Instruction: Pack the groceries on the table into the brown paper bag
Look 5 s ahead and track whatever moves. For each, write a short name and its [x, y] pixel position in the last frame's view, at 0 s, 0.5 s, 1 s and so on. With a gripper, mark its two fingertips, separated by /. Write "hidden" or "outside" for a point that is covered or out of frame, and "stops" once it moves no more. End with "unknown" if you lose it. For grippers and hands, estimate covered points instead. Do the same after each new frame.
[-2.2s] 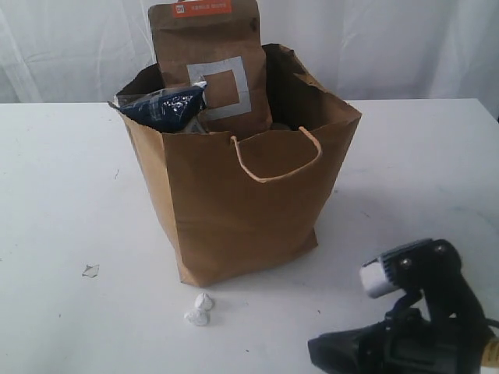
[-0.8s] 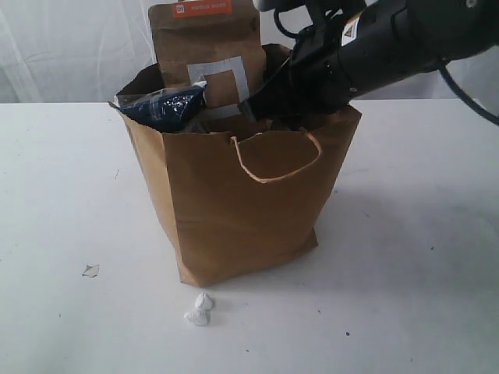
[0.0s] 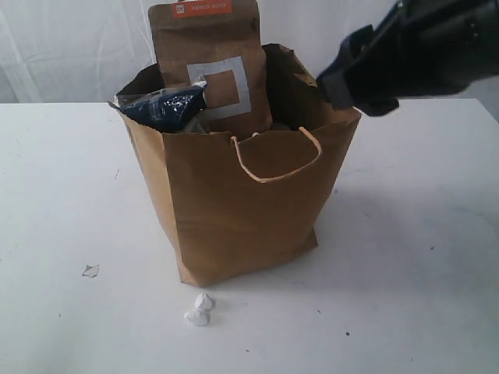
robot's right gripper: [325, 88]/[376, 63] [380, 272]/[426, 245] [367, 334]/[410, 308] outside/[319, 361] outside outside outside outside outside [142, 370]/[195, 353] [129, 353]/[180, 330]

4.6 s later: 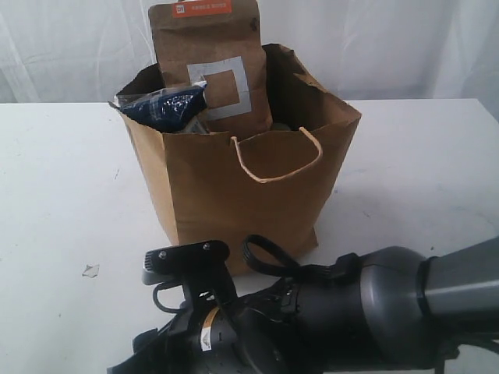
robot's right gripper: [139, 366]/[191, 345] [131, 348]/[182, 326] [136, 349]/[186, 327] [125, 347]/[175, 326] [133, 352]/[170, 337] [151, 349]/[157, 346] [187, 338]/[192, 333] [186, 337]/[206, 294] [177, 340]/[196, 297] [190, 332]/[195, 319] [197, 325]/[197, 325]

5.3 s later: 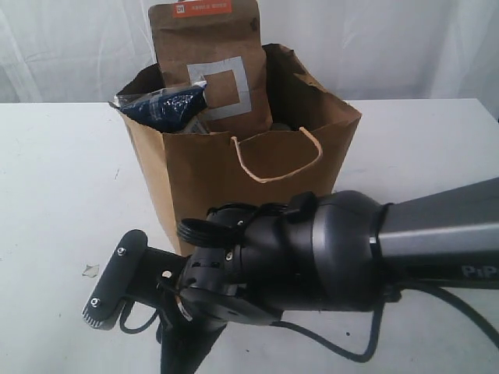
robot's right gripper: [178, 333]/[188, 303] [189, 329]/[200, 294] [190, 317]/[191, 314] [141, 343]/[142, 341] [67, 296]/[69, 294] [19, 151]/[21, 149] [206, 37]/[208, 35] [260, 82]/[261, 81] [260, 97]/[292, 73] [111, 109]/[138, 59] [63, 323]/[83, 272]

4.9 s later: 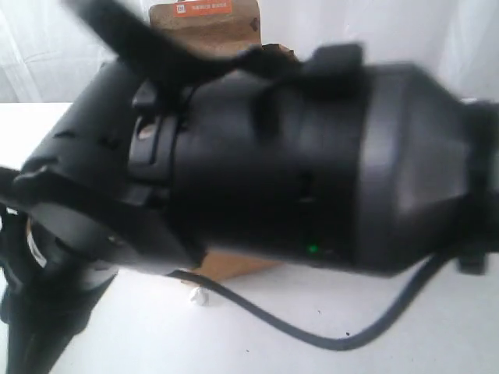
robot's right gripper: [39, 302]/[59, 248] [117, 335]/[144, 297] [156, 324]/[193, 309] [171, 296]/[208, 290] [169, 302]/[204, 296] [186, 300]/[196, 297] [129, 335]/[136, 328] [43, 184]/[52, 175] [249, 62]/[255, 58] [245, 98]/[265, 85] [251, 52]/[296, 33]

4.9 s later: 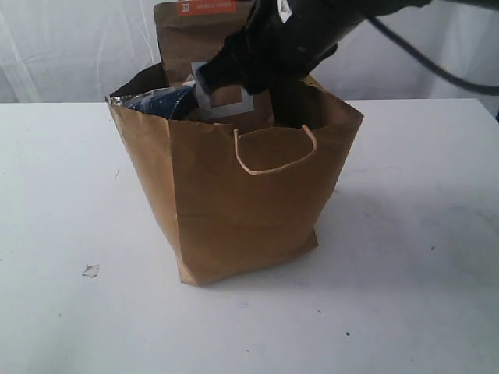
robot's right gripper: [240, 75]/[281, 54] [388, 41]/[448, 31] outside outside outside [464, 275]/[464, 275] [497, 282]/[497, 282] outside outside [493, 304]/[493, 304] [487, 307]/[487, 306]

